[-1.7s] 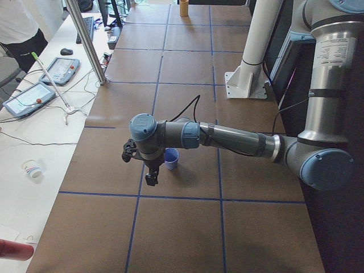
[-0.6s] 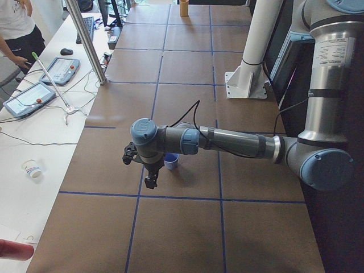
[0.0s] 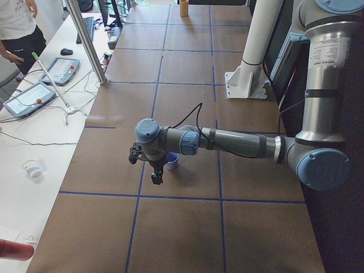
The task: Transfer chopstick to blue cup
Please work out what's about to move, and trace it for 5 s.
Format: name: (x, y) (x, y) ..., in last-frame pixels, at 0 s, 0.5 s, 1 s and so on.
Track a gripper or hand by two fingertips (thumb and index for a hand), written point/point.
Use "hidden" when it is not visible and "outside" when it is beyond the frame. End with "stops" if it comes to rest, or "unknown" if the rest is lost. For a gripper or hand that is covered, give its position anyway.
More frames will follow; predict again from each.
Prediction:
blue cup: (171, 159) (171, 159) (172, 155) (173, 145) (177, 116) (181, 87) (183, 77) stops
hand on the left: (23, 59)/(22, 64) (20, 56)/(20, 63) (13, 51)/(13, 57) (7, 47)/(4, 51) (12, 55)/(12, 58) (18, 63)/(20, 66) (30, 57)/(33, 59) (46, 43)/(50, 42) (63, 47)/(68, 50) (68, 48)/(73, 51) (68, 48)/(74, 51)
hand on the right: (32, 11)/(34, 18) (31, 14)/(34, 20) (28, 20)/(31, 25) (23, 28)/(25, 32) (15, 39)/(18, 43) (7, 50)/(10, 55) (19, 49)/(23, 52) (43, 39)/(48, 39) (49, 30)/(54, 30) (66, 24)/(71, 24) (85, 19)/(91, 19)
robot's left gripper: (161, 181)/(166, 163) (169, 172)/(171, 156) (173, 168)/(174, 158) (169, 150)/(170, 150) (172, 103)/(172, 103) (185, 82)/(185, 81) (185, 81)/(185, 80) (186, 82)/(186, 79) (185, 78)/(185, 67) stops

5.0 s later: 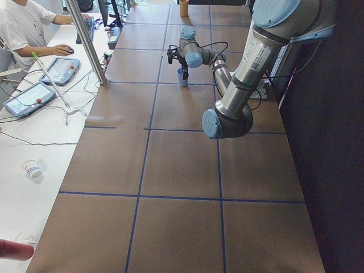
hand on the right: (85, 19)/(91, 19) (85, 19)/(91, 20) (85, 20)/(92, 20) (86, 20)/(92, 21) (86, 20)/(92, 21) (86, 20)/(92, 21) (85, 20)/(91, 21) (85, 20)/(91, 20) (86, 20)/(91, 20) (85, 21)/(90, 22) (79, 25)/(83, 27)
robot's right gripper: outside outside outside (190, 0)/outside outside outside outside outside (181, 0)/(181, 0) (179, 18)/(179, 18) (183, 31)/(183, 31)

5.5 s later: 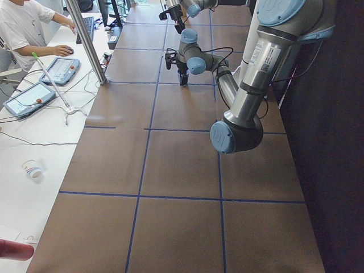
hand on the right: (72, 30)/(76, 33) (73, 32)/(77, 35) (59, 19)/(61, 18) (44, 6)/(44, 1) (43, 5)/(42, 1) (42, 4)/(40, 1) (42, 4)/(40, 1) (42, 6)/(41, 1) (55, 12)/(56, 11) (65, 18)/(69, 20) (66, 23)/(71, 23)
robot's left gripper: (182, 85)/(180, 73) (182, 86)/(180, 74) (181, 86)/(179, 74) (175, 100)/(175, 88) (168, 127)/(171, 113) (155, 161)/(163, 145) (152, 187)/(160, 169) (152, 188)/(160, 169) (164, 191)/(171, 172) (167, 199)/(172, 180) (166, 200)/(171, 181)
robot's right gripper: (185, 42)/(185, 41) (183, 53)/(183, 52) (184, 60)/(185, 59) (174, 40)/(178, 38) (174, 17)/(177, 14) (177, 4)/(177, 0) (181, 2)/outside stops

